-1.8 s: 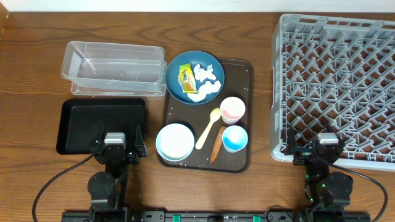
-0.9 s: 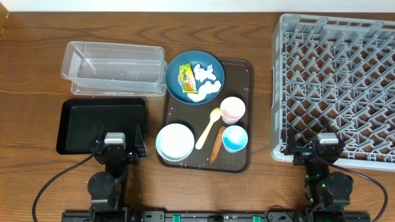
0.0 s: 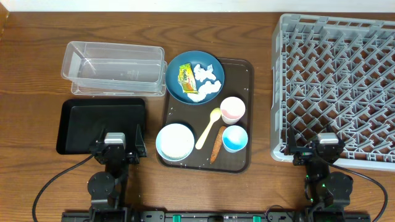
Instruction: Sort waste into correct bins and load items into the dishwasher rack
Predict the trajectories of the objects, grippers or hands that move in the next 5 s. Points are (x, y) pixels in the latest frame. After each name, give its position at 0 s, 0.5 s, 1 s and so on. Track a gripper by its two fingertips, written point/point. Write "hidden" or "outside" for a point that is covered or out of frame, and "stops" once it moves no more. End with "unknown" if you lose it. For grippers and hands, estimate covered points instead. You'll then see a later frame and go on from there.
small crumpled white tissue: (204, 73) (204, 73) (204, 73) (204, 73) (204, 73) (204, 73) (204, 73) (204, 73) (195, 68) (156, 56) (145, 79)
robot's left gripper: (106, 126)/(138, 126) (110, 130)/(139, 127) (108, 101)/(139, 97) (116, 101)/(145, 96) (153, 55)/(181, 59) (190, 64)/(212, 70) (195, 72)/(208, 75) (200, 74)/(202, 74) (191, 52)/(191, 52) (147, 49)/(148, 49) (152, 52)/(168, 54)
robot's right gripper: (291, 126)/(326, 125) (296, 123)/(331, 125) (303, 101)/(340, 104) (300, 89)/(336, 90) stops

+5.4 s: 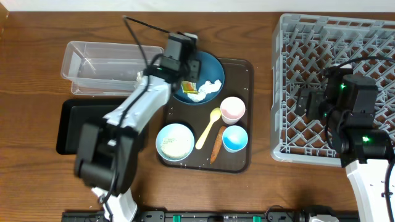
robot's left gripper: (184, 61)/(199, 65) (185, 69)/(199, 73) (187, 72)/(196, 75) (186, 74)/(195, 77) (190, 77)/(191, 77) (187, 61)/(188, 61) (174, 68)/(184, 71) (179, 86)/(192, 89) (183, 70)/(199, 75) (187, 71)/(201, 75) (187, 71)/(199, 75)

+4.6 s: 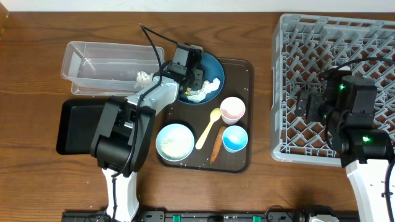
yellow snack wrapper: (185, 79) hidden hidden hidden hidden hidden (123, 73) (123, 73) (123, 73) (123, 73) hidden
long crumpled white tissue: (204, 90) (204, 90) (204, 91) (204, 91) (204, 91) (204, 91) (204, 91) (206, 90) (188, 69) (148, 44) (151, 70)
robot's left gripper: (187, 70)/(202, 74) (187, 72)/(199, 76) (193, 73)/(193, 73) (185, 53)/(186, 54) (140, 52)/(141, 52) (145, 52)/(162, 53) (195, 77)/(211, 82) (204, 91)/(209, 93) (191, 70)/(192, 70) (137, 52)/(139, 52) (133, 58)/(151, 57)

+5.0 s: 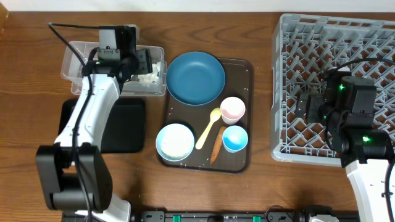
pink cup: (233, 110) (233, 110) (233, 110) (231, 99) (223, 73) (222, 60) (232, 69) (237, 72) (240, 74) (240, 73) (244, 71)
robot's left gripper: (133, 58)/(151, 57) (194, 74)/(211, 79) (220, 103)/(232, 109) (223, 98)/(224, 98) (215, 56)/(216, 56) (214, 58)/(215, 58) (230, 71)/(230, 71) (234, 73)/(234, 73) (234, 73)/(234, 73) (234, 73)/(234, 73) (228, 73)/(234, 74)
robot's right gripper: (299, 94)/(334, 96) (299, 94)/(334, 96) (299, 94)/(334, 96) (299, 94)/(334, 96) (297, 76)/(329, 77) (256, 90)/(259, 68) (249, 90)/(251, 64) (244, 87)/(244, 62) (243, 85)/(242, 65) (243, 83)/(243, 63) (242, 82)/(242, 67)

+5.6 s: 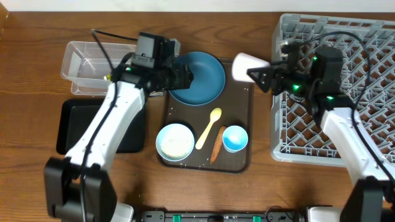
pink cup: (250, 68) (326, 61) (386, 100) hidden (393, 132) (391, 131) (390, 131) (390, 131) (390, 131) (390, 131) hidden
light blue cup: (235, 139) (235, 139) (235, 139) (235, 139) (235, 139) (235, 139) (235, 139) (234, 137) (230, 128) (215, 76) (220, 62)
robot's left gripper: (177, 77)/(193, 76) (166, 78)/(183, 78) (166, 78)/(183, 78) (166, 78)/(183, 78) (166, 78)/(183, 78) (167, 78)/(186, 78) (200, 110)/(219, 117) (216, 130)/(232, 139) (225, 129)/(225, 129) (201, 64)/(201, 64) (214, 61)/(215, 61)
robot's right gripper: (251, 70)/(261, 66) (326, 62)/(346, 65) outside outside outside outside (340, 67)/(370, 79) (326, 66)/(356, 76) (326, 66)/(356, 76) (319, 66)/(349, 71) (265, 72)/(276, 53)

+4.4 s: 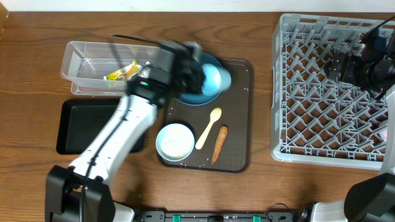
light blue cup: (214, 80) (219, 61) (225, 67) (227, 67) (227, 67) (227, 66) (242, 71) (311, 60) (374, 69) (388, 94) (382, 108)
robot's left gripper: (205, 76)/(206, 76) (211, 58)/(212, 59) (220, 65)/(220, 65) (221, 64)/(221, 64) (221, 64)/(222, 64) (221, 64)/(222, 65) (202, 72)/(214, 72) (164, 79)/(184, 78) (152, 82)/(174, 81) stops
robot's right gripper: (324, 67)/(355, 74) (275, 70)/(289, 55) (237, 81)/(240, 54) (230, 82)/(232, 57) (228, 81)/(229, 56) (226, 78)/(226, 60) (234, 77)/(243, 66) (310, 63)/(329, 62) (381, 73)/outside (384, 96)/outside (377, 105)/outside

